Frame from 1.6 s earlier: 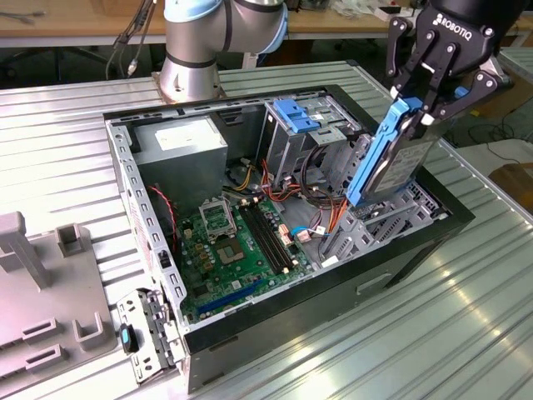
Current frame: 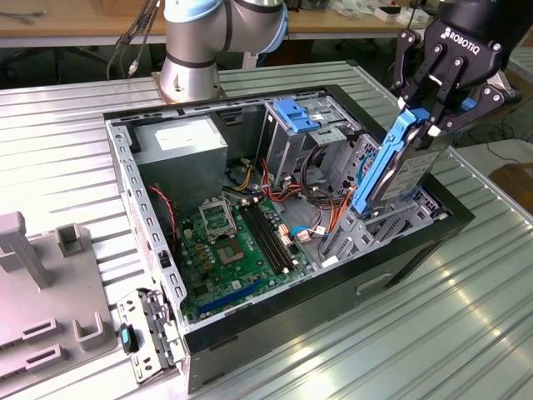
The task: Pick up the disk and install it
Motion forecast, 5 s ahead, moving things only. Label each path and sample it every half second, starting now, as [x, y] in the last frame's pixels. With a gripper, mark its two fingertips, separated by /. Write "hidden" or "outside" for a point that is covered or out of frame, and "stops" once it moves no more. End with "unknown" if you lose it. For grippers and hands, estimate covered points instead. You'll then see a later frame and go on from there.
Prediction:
hard disk in blue caddy: [412, 157] [411, 160] [411, 162] [410, 165] [409, 167] [408, 169] [407, 172] [406, 174] [405, 176] stops
gripper: [404, 129]/[420, 143] [403, 132]/[419, 147] [403, 135]/[419, 150] [402, 137]/[418, 152] [401, 140]/[417, 154] [400, 142]/[415, 156] [399, 143]/[414, 158] [398, 146]/[413, 160] [397, 148]/[412, 163] stops

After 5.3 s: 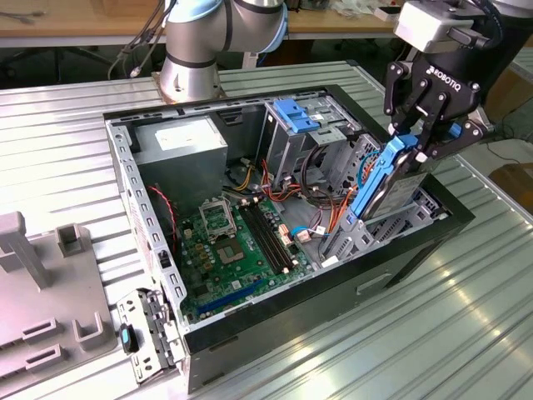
hard disk in blue caddy: [402, 181] [401, 183] [400, 186] [399, 187] [398, 189] [396, 192] [395, 194] [394, 196] [392, 199] stops
gripper: [395, 153]/[410, 167] [394, 155]/[408, 170] [393, 157]/[407, 172] [391, 160]/[406, 174] [391, 162]/[405, 176] [389, 164]/[404, 179] [388, 167]/[402, 182] [387, 170]/[401, 184] [386, 172]/[400, 187] stops

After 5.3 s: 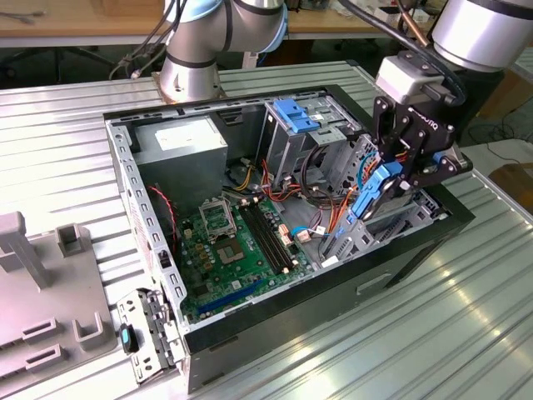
hard disk in blue caddy: [389, 203] [387, 207] [386, 208] [379, 218] [367, 232] stops
gripper: [383, 178]/[397, 192] [381, 181]/[394, 196] [380, 183]/[393, 198] [379, 186]/[391, 200] [378, 185]/[393, 201] [376, 183]/[395, 203] [379, 187]/[391, 200] [385, 193]/[386, 193] stops

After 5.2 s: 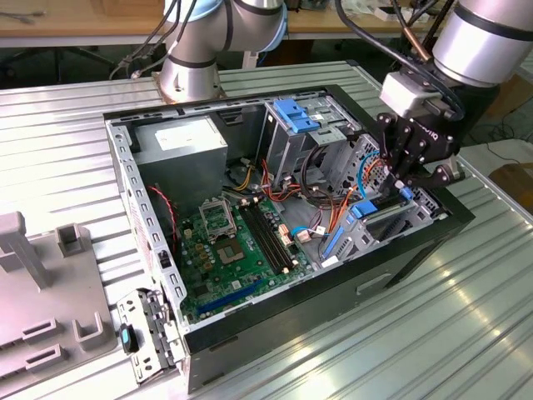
gripper: [391, 191]/[391, 191] [407, 184]/[407, 184] [411, 178]/[411, 178] [412, 176]/[412, 176] [413, 175]/[413, 176] [414, 174]/[414, 175] [414, 174]/[415, 174] [411, 171]/[412, 172] stops

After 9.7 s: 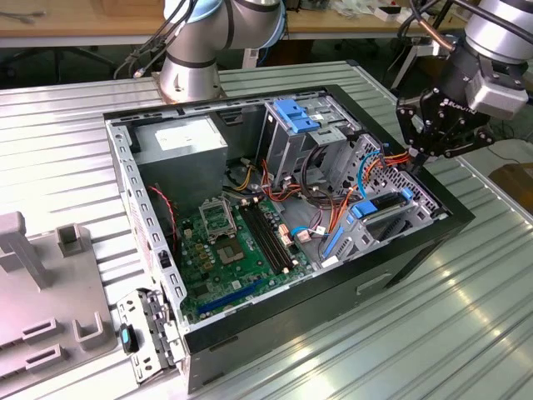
gripper: [415, 165]/[415, 165] [414, 165]/[415, 165] [414, 163]/[417, 164] [415, 159]/[424, 161] [414, 156]/[429, 158] [413, 153]/[431, 156] [412, 152]/[430, 155] stops

